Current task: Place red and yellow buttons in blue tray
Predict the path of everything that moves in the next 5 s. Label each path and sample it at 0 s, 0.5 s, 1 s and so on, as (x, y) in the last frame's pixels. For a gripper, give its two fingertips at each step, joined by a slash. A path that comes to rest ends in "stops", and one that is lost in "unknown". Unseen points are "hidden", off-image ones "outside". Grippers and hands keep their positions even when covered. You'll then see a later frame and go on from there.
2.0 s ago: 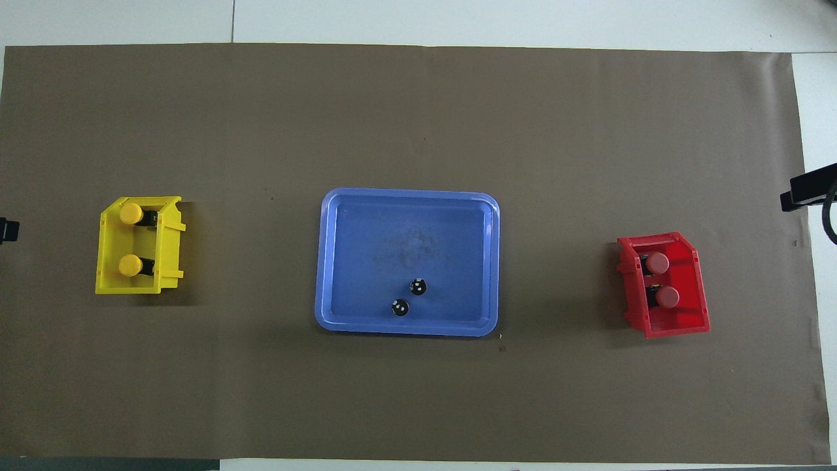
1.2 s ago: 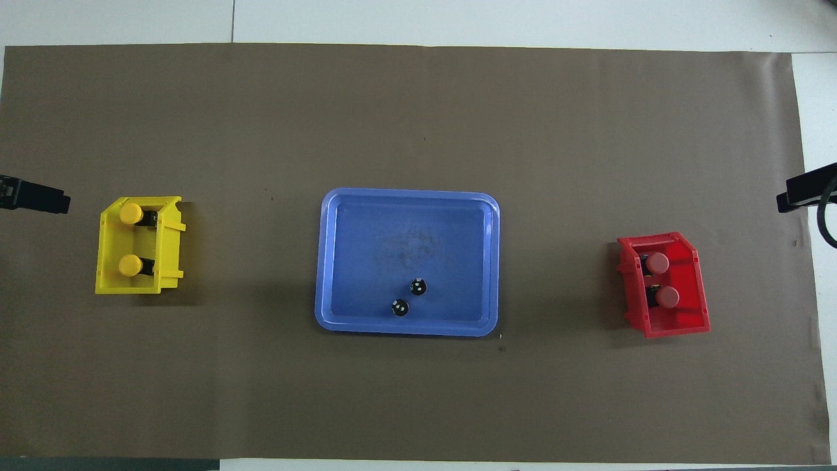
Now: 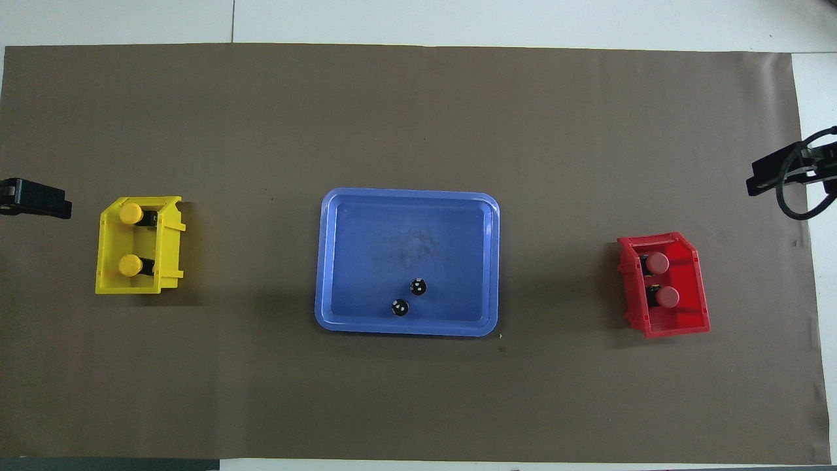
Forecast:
robot's left gripper: (61, 209)/outside (60, 210)/outside (60, 211)/outside (59, 211)/outside (65, 213)/outside (86, 212)/(19, 211) (92, 211)/(27, 211) (85, 208)/(18, 207) (82, 208)/(15, 208) (82, 208)/(15, 208) (68, 211)/(1, 211)
robot's right gripper: (821, 180)/(749, 183) (699, 182)/(640, 184) (677, 219)/(638, 221) (682, 245)/(648, 249) (676, 254)/(644, 258) (675, 257)/(644, 262) (679, 258)/(649, 264) (676, 260)/(645, 266) (673, 260)/(643, 266) stops

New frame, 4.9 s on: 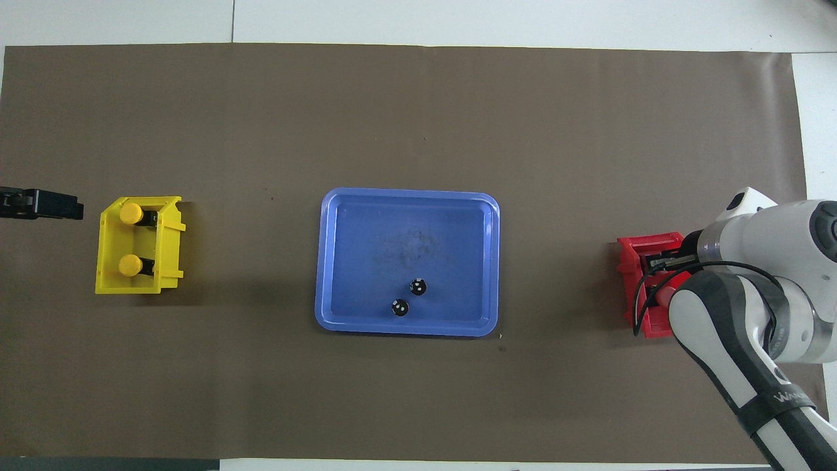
red button: (655, 263) (676, 244) (620, 217) hidden hidden hidden hidden (424, 228) stops
yellow button: (137, 215) (137, 215) (137, 215) (137, 215) (137, 215) (137, 215) (138, 208) (234, 211) (342, 227) (378, 229) (384, 229)
robot's left gripper: (74, 210)/(7, 209) (71, 214)/(4, 213) (113, 214)/(55, 213) (138, 209)/(97, 208) (146, 210)/(112, 209) (147, 213)/(118, 213) (131, 206)/(109, 206) (237, 197)/(211, 198) (361, 225)/(337, 226) (383, 219)/(362, 221) (393, 225)/(371, 227)
robot's right gripper: (668, 259)/(647, 263) (686, 249)/(664, 254) (658, 194)/(632, 197) (457, 201)/(433, 200) (434, 211)/(413, 209) (436, 224)/(413, 222) (489, 190)/(449, 187) (678, 235)/(635, 238) (708, 292)/(673, 299) (694, 288)/(661, 295) (685, 289)/(653, 296)

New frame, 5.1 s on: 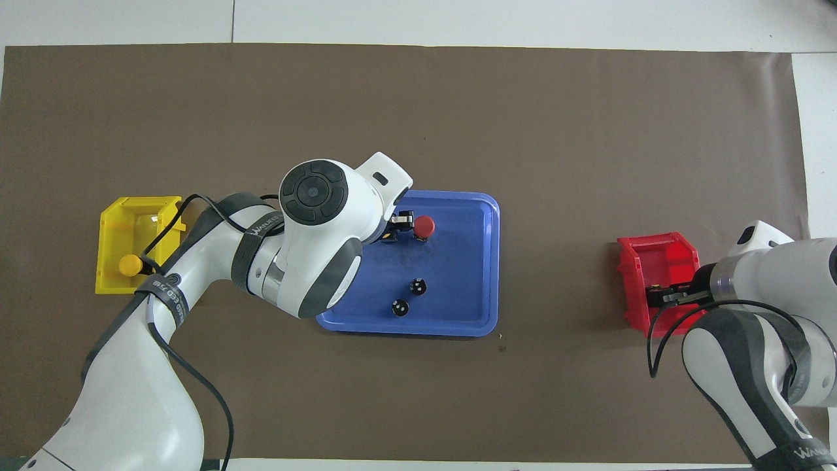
red button: (663, 297) (663, 297) (663, 297) (671, 282) (614, 225) (483, 208) (476, 216) (472, 226) stops
yellow button: (135, 266) hidden (135, 266) (135, 266) (135, 266) (135, 266) (135, 266) (135, 266) (137, 265) (213, 241) (301, 235)
robot's left gripper: (393, 225)/(371, 227) (371, 217)/(322, 222) (246, 205)/(192, 206) (128, 202)/(76, 203) (135, 233)/(94, 234) (142, 253)/(103, 253) (147, 257)/(111, 257) (143, 260)/(112, 260) (141, 258)/(119, 258) (154, 218)/(129, 219) (333, 226)/(310, 231)
robot's right gripper: (684, 289)/(653, 296) (681, 292)/(650, 299) (675, 293)/(654, 298) (692, 280)/(670, 285) (640, 221)/(613, 224) (497, 203)/(473, 202) (485, 215)/(463, 215) (484, 223)/(463, 224) (481, 227)/(459, 229) (516, 197)/(467, 197) (655, 171)/(588, 160)

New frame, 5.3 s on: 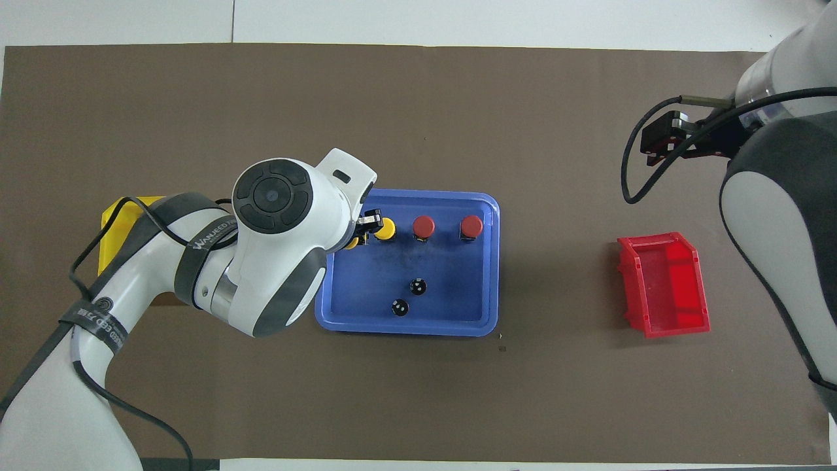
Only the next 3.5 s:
yellow button: (353, 239) (357, 235) (351, 232) (342, 230) stops
robot's left gripper: (357, 229)/(335, 234) (360, 225)/(339, 230) (354, 222)/(334, 227) (349, 219)/(324, 225) (352, 216)/(315, 225) (314, 218)/(258, 225) (204, 205)/(138, 204) (89, 199)/(14, 198)
robot's right gripper: (727, 168)/(653, 158) outside/(783, 180) outside outside outside/(830, 220) stops

